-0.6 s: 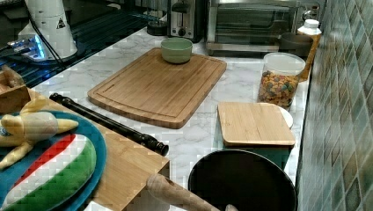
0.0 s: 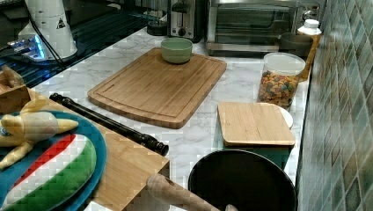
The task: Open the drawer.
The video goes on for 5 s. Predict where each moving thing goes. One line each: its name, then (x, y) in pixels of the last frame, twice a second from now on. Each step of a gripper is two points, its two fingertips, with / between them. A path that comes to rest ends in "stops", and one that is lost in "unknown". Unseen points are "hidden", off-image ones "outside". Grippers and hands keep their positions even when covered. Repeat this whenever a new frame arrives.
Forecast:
wooden drawer with black handle: (108, 124) (108, 124) (108, 124) (108, 124) (108, 124) (108, 124) (108, 124) (110, 123) (112, 122) (114, 121) (118, 119)
black robot gripper: outside outside outside (121, 80)/(159, 69) (116, 92)/(154, 81) (109, 108)/(147, 94) (102, 123)/(140, 108) (102, 126)/(139, 114) (102, 129)/(138, 120) (106, 129)/(141, 122) (123, 116)/(155, 113)

